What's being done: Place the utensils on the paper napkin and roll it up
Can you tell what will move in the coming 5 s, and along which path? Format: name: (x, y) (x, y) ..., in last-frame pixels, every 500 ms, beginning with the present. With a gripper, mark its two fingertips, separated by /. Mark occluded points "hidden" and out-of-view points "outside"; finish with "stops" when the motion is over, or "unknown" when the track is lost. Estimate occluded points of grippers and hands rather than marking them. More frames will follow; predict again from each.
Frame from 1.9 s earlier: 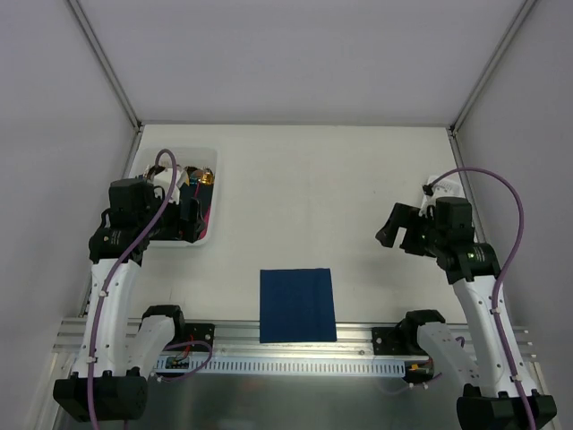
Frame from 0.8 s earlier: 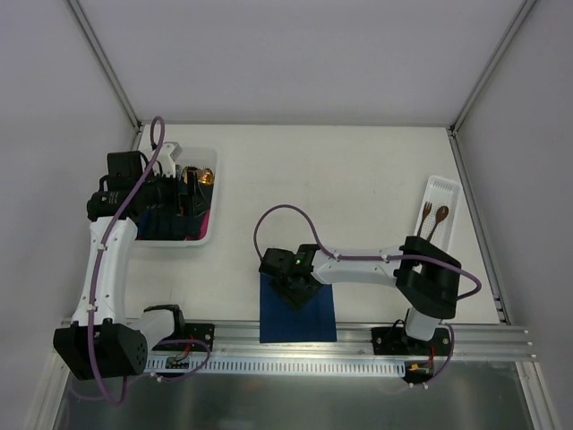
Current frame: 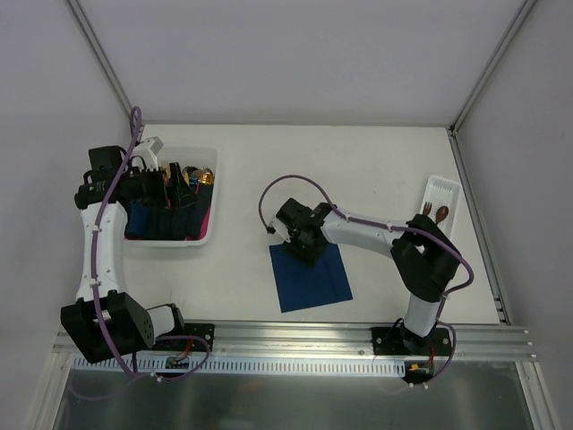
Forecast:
dark blue paper napkin: (311, 273) (311, 273) (311, 273) (311, 273) (311, 271) (320, 249) stops
robot's right gripper: (309, 265)/(317, 252) (297, 237)/(315, 229) (306, 267)/(326, 271) (299, 266)/(318, 269) (301, 265)/(320, 267) (312, 243)/(330, 239) (309, 242)/(327, 236) (299, 207)/(319, 201) (428, 181)/(436, 184) (433, 214)/(438, 216) (429, 230)/(436, 233)

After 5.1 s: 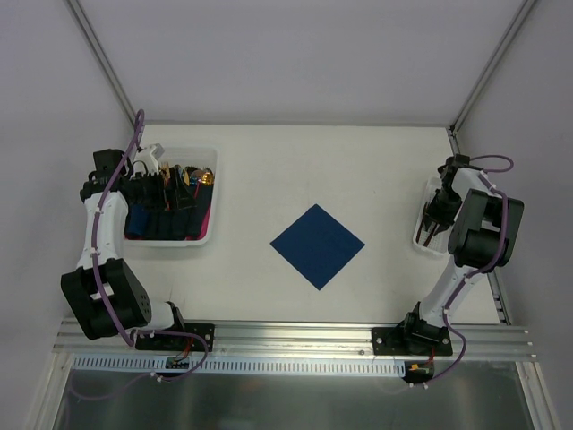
brown wooden spoon: (436, 226) (437, 221) (369, 210) (346, 219) (323, 228) (315, 231) stops
brown wooden fork: (424, 221) (424, 221) (424, 221) (424, 221) (424, 221) (424, 221) (424, 221) (424, 221) (424, 221) (426, 220) (429, 210)
robot's right gripper: (429, 230)/(435, 233) (437, 226)/(437, 226) (370, 213)/(370, 213) (320, 243)/(320, 243) (315, 237)/(315, 237) (312, 237)/(318, 237) (370, 184)/(376, 187) (428, 221)/(432, 224) (423, 229)/(427, 231) stops

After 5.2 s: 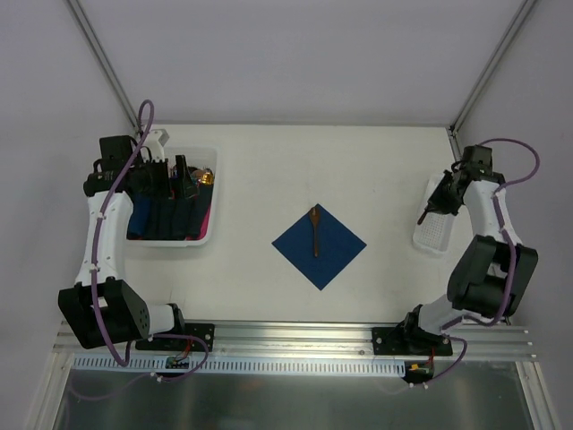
brown wooden fork: (431, 203) (358, 214) (272, 246) (253, 277) (245, 286) (241, 290) (255, 272) (283, 242) (271, 224) stops
robot's left gripper: (170, 190)/(197, 190) (204, 181)/(212, 192) (222, 213)/(228, 251) (232, 243)/(229, 268) (234, 254)/(230, 272) (231, 266)/(231, 267) (236, 247)/(236, 249) (264, 242)/(264, 243) (276, 260)/(276, 260) stops
robot's right gripper: (428, 209)/(428, 209) (320, 202)/(320, 202) (264, 258)/(264, 258) (260, 291)/(260, 291) (252, 296)/(252, 296) (250, 301)/(251, 300) (299, 209)/(317, 196) (320, 250)/(331, 229) (305, 269)/(308, 251) (310, 260)/(315, 240) (305, 258)/(307, 243)

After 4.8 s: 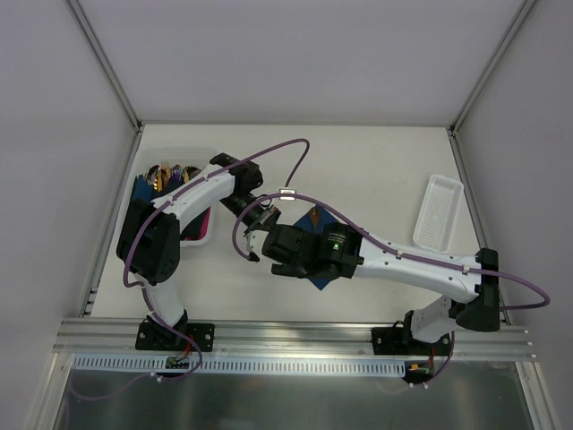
brown wooden fork: (272, 225) (272, 225) (286, 228) (336, 240) (323, 238) stops
robot's left gripper: (277, 260)/(277, 260) (277, 260)/(277, 261) (275, 243)/(277, 246) (217, 176)/(234, 184) (201, 184)/(227, 193) (203, 186)/(228, 193) (204, 186)/(229, 193) (206, 186)/(230, 195) (266, 240)/(271, 254) (305, 271)/(306, 283) (325, 276)/(324, 288)
robot's right gripper: (306, 261)/(308, 243) (306, 249)/(306, 247) (309, 251)/(309, 251) (345, 246)/(345, 246) (324, 238)/(324, 238) (321, 235)/(321, 235) (320, 236)/(323, 236) (320, 234)/(324, 235) (356, 191)/(368, 196) (381, 224)/(394, 231) (383, 223)/(399, 232)

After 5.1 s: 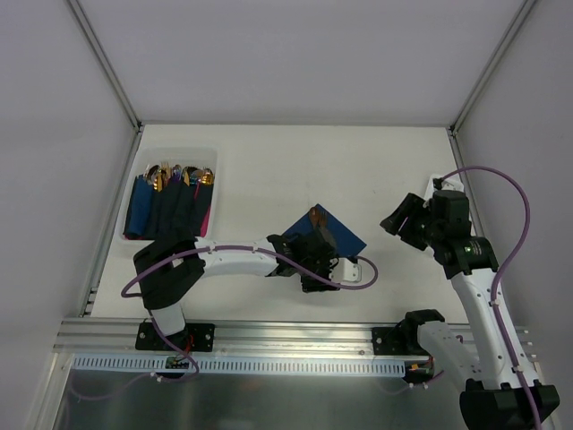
robot's left gripper: (325, 278)/(324, 290) (326, 284)/(325, 293) (326, 289)/(325, 292) (320, 298)/(320, 298) (323, 283)/(323, 284) (326, 255)/(326, 256) (323, 243)/(323, 244) (323, 243)/(323, 244) (321, 241)/(321, 241) (320, 240)/(320, 241) (312, 219)/(315, 227)
robot's right gripper: (383, 223)/(399, 232) (383, 223)/(400, 232) (385, 224)/(400, 233) (382, 228)/(397, 237) (377, 235)/(392, 243) (373, 242)/(385, 249) (364, 253)/(369, 256) (347, 252)/(350, 256) (335, 253)/(337, 256) stops

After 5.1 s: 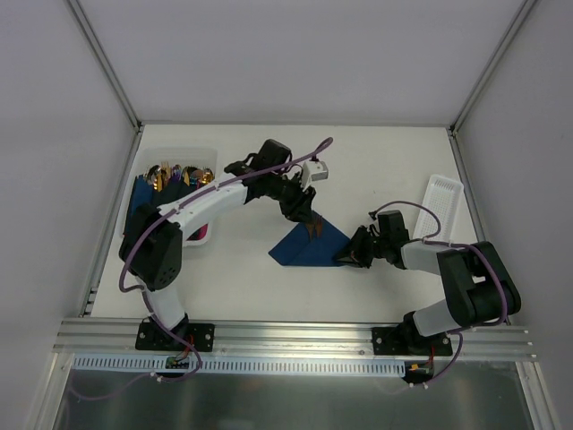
robot's left gripper: (312, 217)/(314, 223) (312, 255)/(313, 256) (304, 256)/(305, 256) (302, 256)/(303, 256) (302, 256)/(302, 256) (301, 256)/(301, 256) (300, 255)/(301, 255) (304, 242)/(305, 243) (308, 261)/(310, 261) (305, 263)/(307, 263) (299, 265)/(300, 265)

